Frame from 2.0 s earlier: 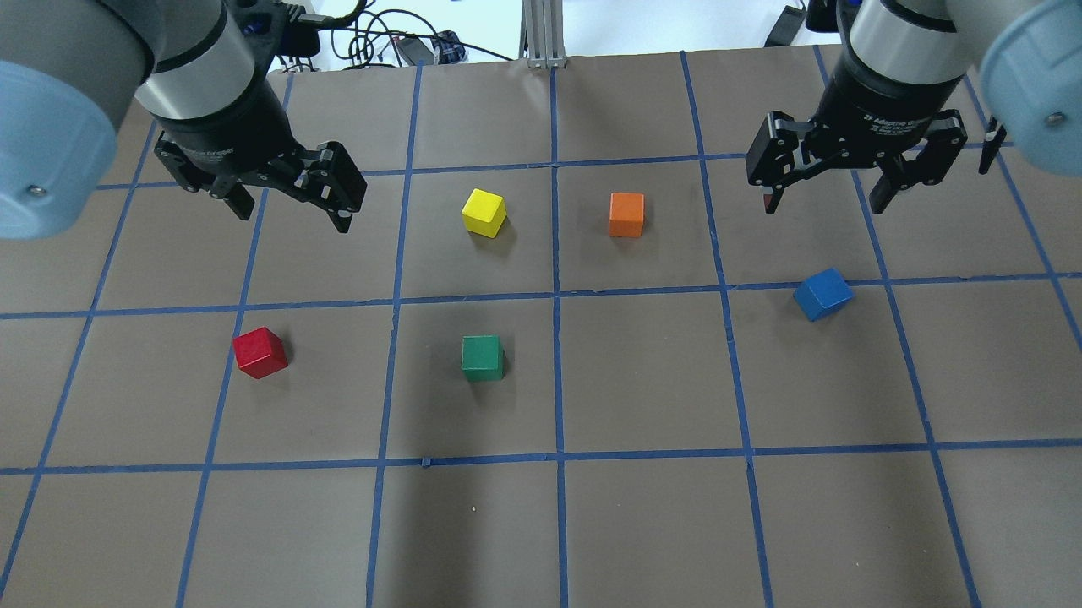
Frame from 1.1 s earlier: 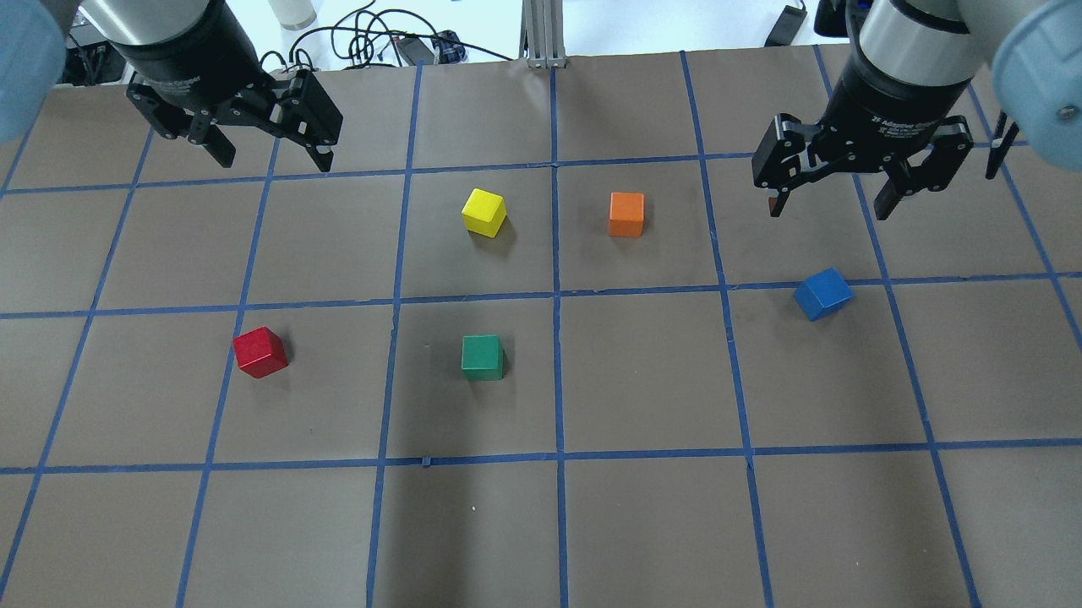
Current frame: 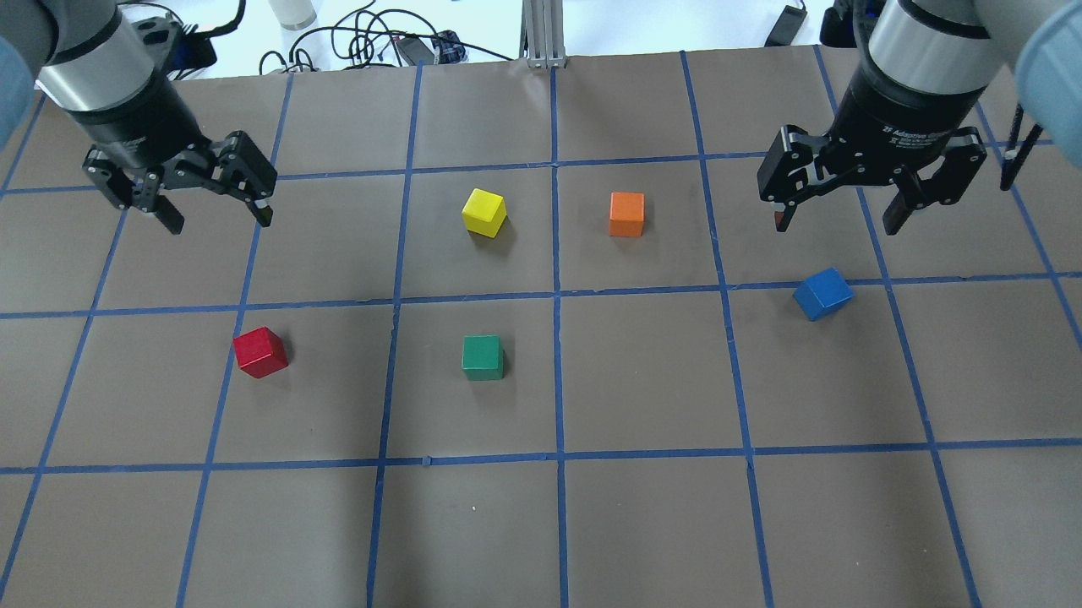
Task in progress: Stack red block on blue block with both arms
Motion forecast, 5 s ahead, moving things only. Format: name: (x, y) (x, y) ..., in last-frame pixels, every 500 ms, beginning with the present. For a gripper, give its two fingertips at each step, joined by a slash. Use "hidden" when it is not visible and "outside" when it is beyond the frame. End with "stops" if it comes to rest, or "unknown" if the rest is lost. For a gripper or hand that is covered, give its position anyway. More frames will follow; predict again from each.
red block: (260, 353) (260, 353) (260, 353) (260, 353) (262, 351) (271, 330) (365, 282) (436, 275) (495, 281) (551, 287) (551, 285)
robot's left gripper: (185, 229)/(267, 222) (188, 300)/(257, 284) (217, 341)/(280, 325) (233, 359)/(292, 344) (243, 362)/(286, 353) (250, 341)/(285, 338) (340, 289)/(376, 291) (461, 275)/(497, 277) (521, 283)/(556, 283) (527, 290)/(573, 291) (478, 265)/(541, 265)

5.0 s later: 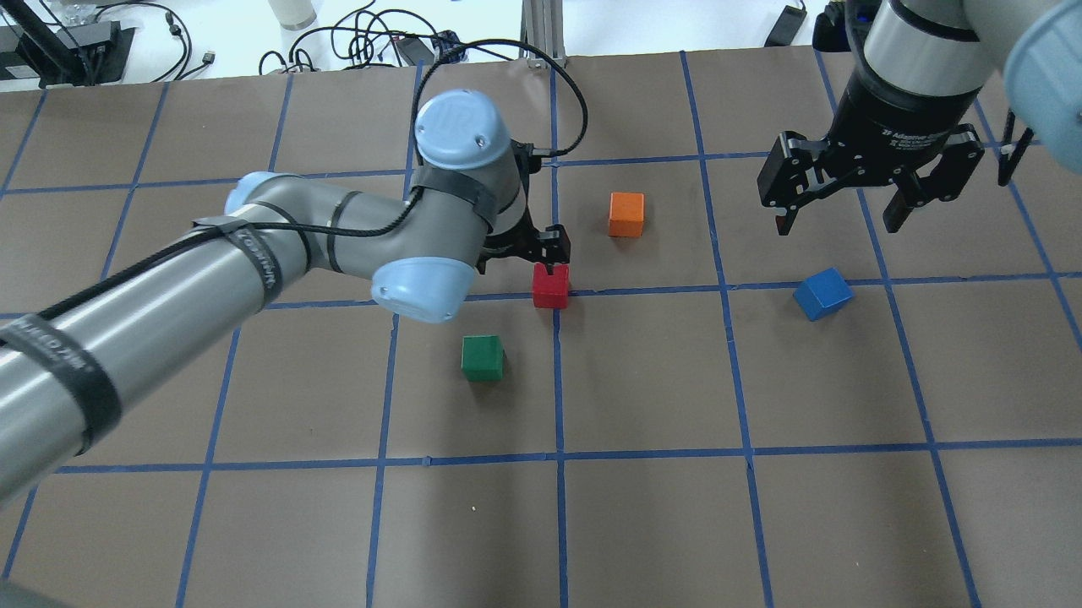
red block: (551, 285) (551, 285) (551, 285) (551, 285) (551, 285) (551, 286) (550, 287) (585, 266) (715, 221) (804, 228) (847, 254)
robot's left gripper: (474, 264)/(537, 264) (323, 210)/(400, 218) (240, 184)/(328, 200) (268, 186)/(351, 193) (226, 196)/(312, 194) (225, 185)/(312, 180) (220, 183)/(308, 180) (231, 182)/(318, 180) (236, 185)/(322, 183) stops
robot's right gripper: (784, 227)/(883, 225) (743, 218)/(831, 219) (623, 212)/(696, 219) (556, 242)/(621, 247) (531, 269)/(591, 273) (528, 283)/(586, 286) (535, 292)/(569, 295) (573, 262)/(609, 265) (708, 225)/(748, 225) (813, 246)/(851, 239) (831, 265)/(866, 255)

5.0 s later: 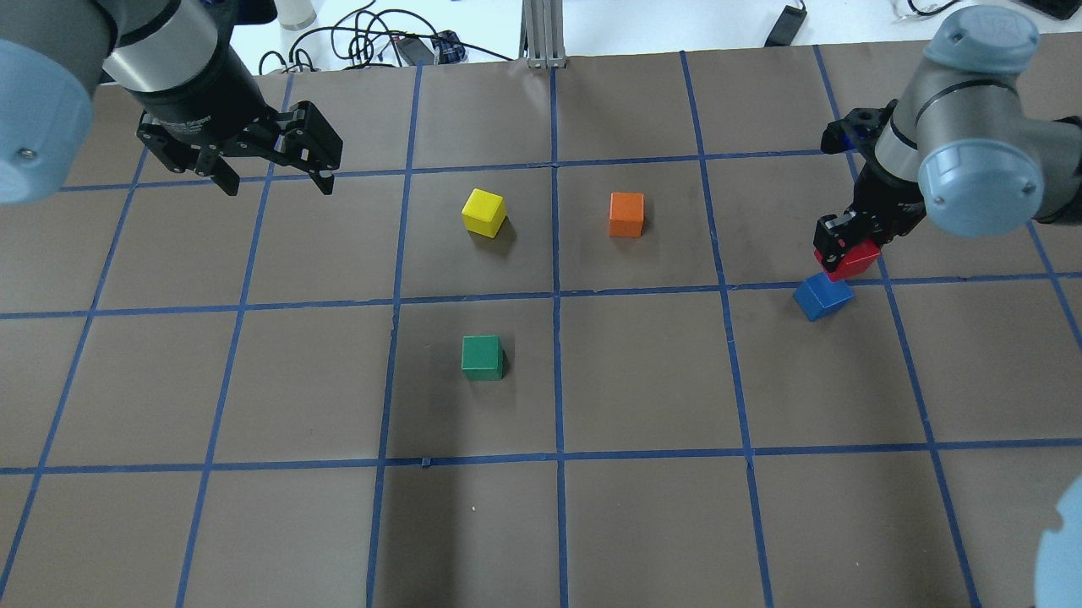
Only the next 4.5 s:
red block: (849, 255) (840, 266) (840, 273) stops
robot's right gripper: (831, 266)/(865, 256) (824, 276)/(858, 266) (824, 281)/(858, 270) (822, 289)/(856, 278) (821, 288)/(856, 277) (814, 287)/(871, 269) (837, 274)/(905, 258) (859, 266)/(948, 265) (791, 272)/(884, 278) (764, 281)/(857, 284)

